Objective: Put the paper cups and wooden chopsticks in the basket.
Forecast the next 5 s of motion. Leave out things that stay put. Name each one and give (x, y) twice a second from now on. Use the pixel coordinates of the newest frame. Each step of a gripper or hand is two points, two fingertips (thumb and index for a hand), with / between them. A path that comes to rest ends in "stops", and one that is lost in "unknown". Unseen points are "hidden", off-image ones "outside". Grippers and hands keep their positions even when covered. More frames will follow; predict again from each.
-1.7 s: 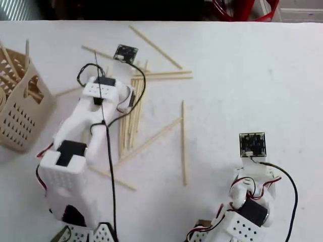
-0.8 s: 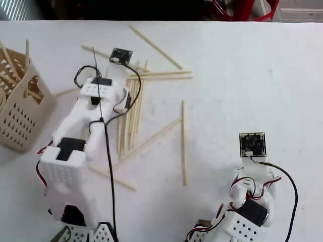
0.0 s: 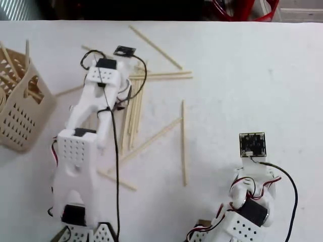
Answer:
wooden chopstick: (126, 112) (90, 86) hidden hidden hidden (6, 68) (22, 67) (25, 70) stops
wooden chopstick: (145, 145) (145, 145) (145, 145) (145, 145) (145, 145) (145, 145) (145, 145) (145, 145) (145, 145) (145, 144) (141, 131)
wooden chopstick: (124, 119) (124, 119) (124, 119) (124, 119) (124, 119) (124, 119) (124, 119) (124, 119) (124, 119) (124, 119) (117, 117)
left gripper: (124, 105)/(127, 106) (87, 79)/(91, 79) outside outside outside (1, 64)/(6, 61) (17, 69)/(28, 65) (83, 89)/(96, 92) (126, 118)/(135, 125) (151, 135)/(156, 141) (148, 123)/(151, 127)

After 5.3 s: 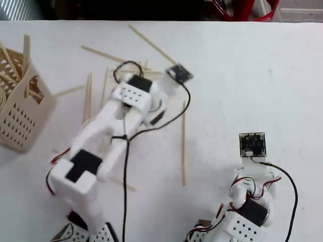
wooden chopstick: (137, 121) hidden hidden (5, 71) (9, 72) (13, 73) (22, 72) stops
wooden chopstick: (184, 143) (184, 143) (184, 143) (184, 143) (184, 143) (184, 143) (184, 143) (184, 143) (184, 143) (167, 137) (146, 130)
left gripper: (145, 113)/(148, 116) (70, 67)/(74, 68) outside (1, 58)/(5, 56) (1, 62)/(8, 58) (9, 62)/(21, 58) (74, 71)/(87, 73) (135, 98)/(146, 103) (174, 124)/(183, 130) (165, 125)/(172, 129) (148, 120)/(151, 122)

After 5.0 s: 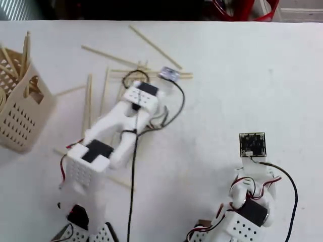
wooden chopstick: (22, 72) (22, 72) hidden (22, 72) (22, 72) (21, 79) stops
wooden chopstick: (146, 130) (130, 110) hidden hidden (6, 65) (13, 63) stops
left gripper: (148, 120)/(151, 122) (115, 92)/(118, 93) (46, 57)/(51, 58) outside (2, 60)/(6, 58) (1, 61)/(10, 56) (64, 104)/(71, 110) (94, 145)/(96, 156) (98, 163)/(98, 173) (99, 165)/(99, 173) (99, 165)/(99, 170)

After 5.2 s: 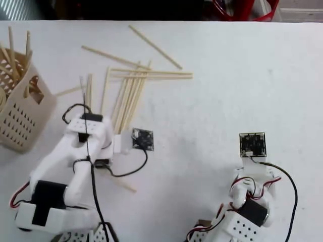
wooden chopstick: (94, 170) (94, 170) (94, 170) (96, 168) hidden hidden hidden hidden hidden hidden (20, 71)
left gripper: (99, 164)/(99, 169) (97, 159)/(97, 168) (98, 167)/(98, 175) (99, 166)/(100, 171) (73, 128)/(75, 130) (40, 82)/(44, 82) (14, 44)/(19, 43) outside outside outside (99, 64)/(110, 67)

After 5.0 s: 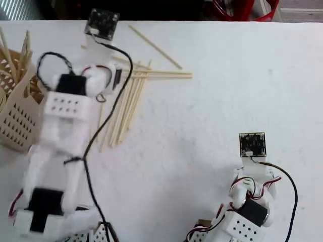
wooden chopstick: (151, 72) (151, 72) (151, 72) (151, 75) (156, 102) (158, 113) (158, 113) (158, 113) (158, 112) (157, 109) (155, 102)
wooden chopstick: (151, 78) (151, 78) (151, 78) (151, 79) (159, 105) (161, 115) (161, 115) (161, 115) (161, 114) (160, 110) (157, 104)
wooden chopstick: (116, 58) (116, 58) (116, 58) (116, 60) (113, 70) (113, 75) stops
wooden chopstick: (112, 115) (112, 115) (112, 115) (112, 115) (109, 126) (107, 131) stops
wooden chopstick: (120, 110) (120, 110) (120, 110) (120, 112) (115, 128) (114, 134) stops
left gripper: (99, 64)/(110, 67) (115, 56)/(125, 58) (126, 66)/(134, 70) (126, 74)/(131, 77) (122, 79)/(127, 83) (123, 75)/(129, 80) (135, 93)/(141, 101) (148, 114)/(152, 123) (150, 113)/(153, 120) (149, 111)/(152, 116) (147, 105)/(150, 109)
human hand: outside (41, 237)/(66, 240) (68, 230)/(82, 240) outside outside outside outside outside outside outside outside

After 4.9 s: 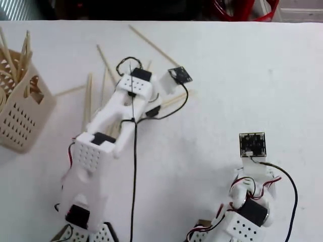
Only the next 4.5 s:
wooden chopstick: (157, 106) (147, 85) (108, 56) (28, 44) hidden hidden (5, 61) (7, 62) (8, 63) (10, 64)
wooden chopstick: (159, 108) (149, 86) (110, 57) (30, 44) hidden hidden (6, 62) (7, 63) (8, 64) (8, 66)
left gripper: (149, 109)/(151, 112) (139, 90)/(142, 93) (98, 66)/(102, 69) (25, 46)/(30, 46) (2, 42)/(6, 40) (1, 47)/(5, 45) (1, 54)/(6, 52) (1, 62)/(6, 58) (0, 70)/(6, 65) (0, 77)/(7, 71)

